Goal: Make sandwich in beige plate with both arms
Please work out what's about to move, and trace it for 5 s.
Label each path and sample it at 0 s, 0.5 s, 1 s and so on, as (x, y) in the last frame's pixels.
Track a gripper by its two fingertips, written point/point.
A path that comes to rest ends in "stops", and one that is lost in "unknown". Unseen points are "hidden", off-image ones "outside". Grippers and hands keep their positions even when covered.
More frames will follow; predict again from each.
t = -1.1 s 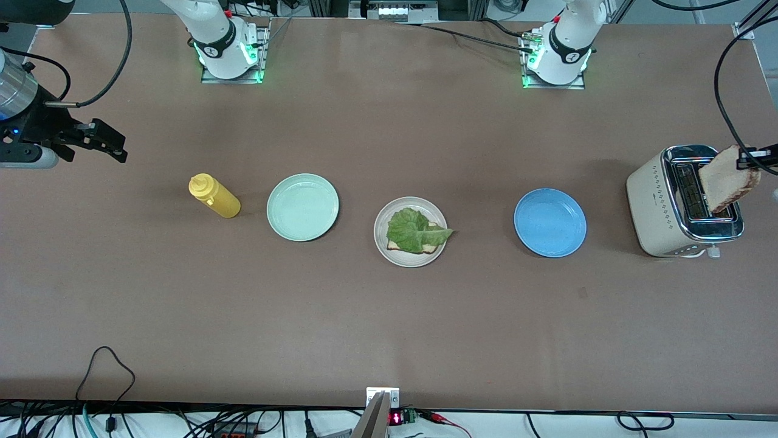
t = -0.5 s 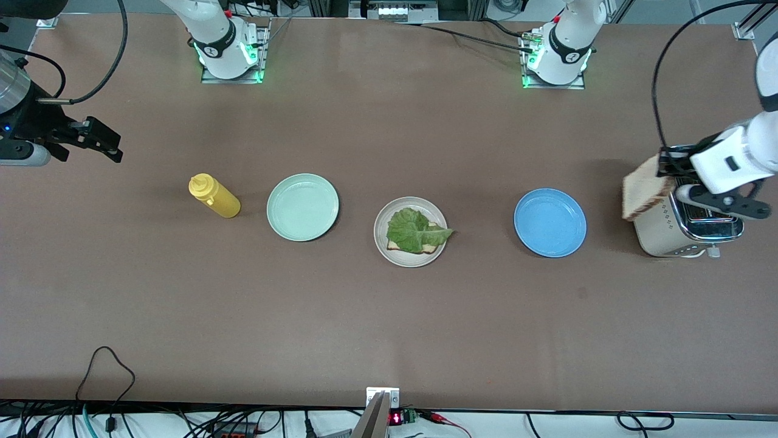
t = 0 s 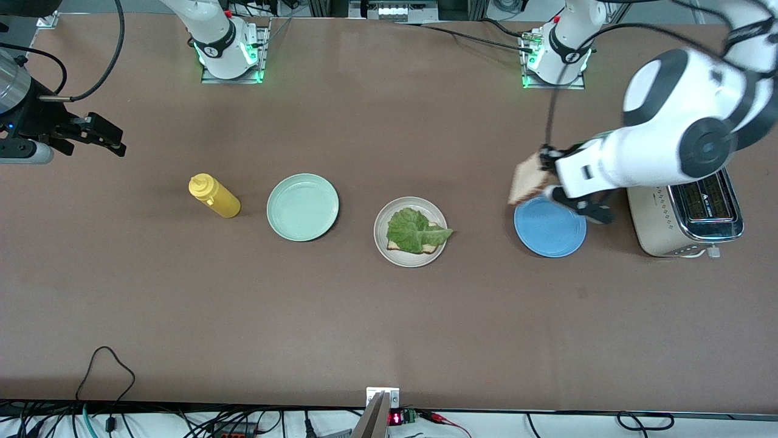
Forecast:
bread slice: (529, 179) (474, 200) (420, 222) (417, 229) stops
robot's left gripper: (544, 167)/(549, 169) (464, 195)/(466, 196) (438, 216)/(440, 217) (434, 223)/(435, 224) (433, 223)/(435, 225) (440, 224)/(450, 238) (454, 219)/(471, 241) (494, 207)/(518, 230) (551, 196)/(586, 216) (625, 174)/(673, 186) (657, 161)/(708, 167)

